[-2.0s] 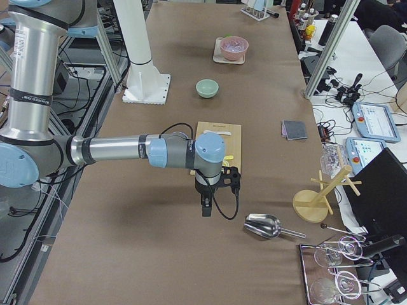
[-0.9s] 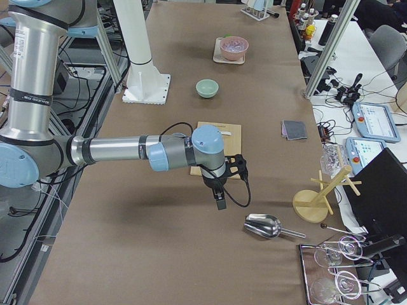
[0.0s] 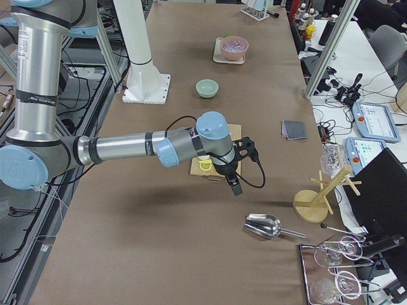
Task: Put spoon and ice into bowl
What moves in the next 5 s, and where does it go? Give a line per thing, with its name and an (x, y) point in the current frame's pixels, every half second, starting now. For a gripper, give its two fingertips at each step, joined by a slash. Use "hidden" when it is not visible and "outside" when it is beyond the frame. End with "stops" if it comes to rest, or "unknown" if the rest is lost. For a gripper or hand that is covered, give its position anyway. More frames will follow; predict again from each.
robot's left gripper: outside outside/(241, 1) (244, 11)/(237, 16) (238, 27)/(232, 33) (235, 35)/(230, 40) (233, 38)/(229, 43) (231, 41)/(227, 45) (230, 42)/(226, 45) (229, 42)/(227, 44) (229, 41)/(227, 43) (230, 49)/(228, 51)
robot's right gripper: (229, 172)/(238, 191) (231, 157)/(238, 176) (232, 143)/(236, 161) (231, 140)/(234, 157) stops

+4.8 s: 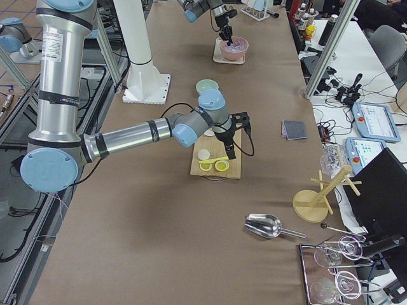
clear ice cube: (230, 45) (219, 65) (209, 80) hidden hidden hidden hidden hidden hidden hidden hidden
robot's left gripper: (231, 45)/(229, 46) (221, 63)/(219, 64) (208, 81)/(206, 82) (207, 83)/(205, 85) (211, 70)/(205, 72) (232, 45)/(228, 49) (245, 9)/(239, 16) outside outside stops
robot's right gripper: (230, 141)/(234, 158) (230, 141)/(233, 157) (230, 141)/(233, 158) (229, 141)/(233, 157) (230, 137)/(234, 153) (230, 130)/(231, 146) (228, 124)/(228, 139) (224, 123)/(225, 137) (222, 126)/(223, 138) (222, 129)/(223, 138) (221, 130)/(221, 138)

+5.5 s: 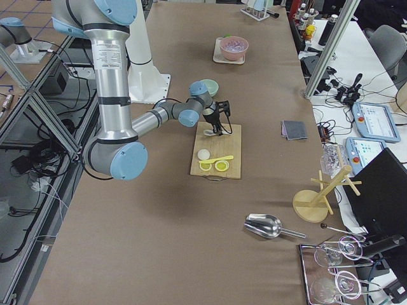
white spoon: (216, 133) (215, 117) (215, 101) (213, 95) (212, 93) (210, 92) hidden hidden hidden hidden (209, 91)
robot's right gripper: (221, 132)/(221, 134) (224, 120)/(223, 123) (221, 103)/(220, 105) (211, 91)/(210, 93) (211, 89)/(209, 90) (212, 89)/(210, 90) (219, 83)/(213, 91) (229, 88)/(225, 97) (234, 102)/(235, 113) (238, 126)/(243, 141) (228, 163)/(234, 181)

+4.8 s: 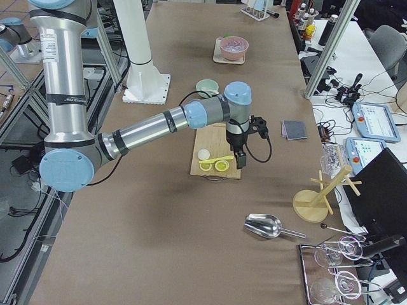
robot's right gripper: (233, 151)/(239, 167) (217, 180)/(223, 200) (207, 192)/(211, 214) (206, 194)/(209, 216) stops

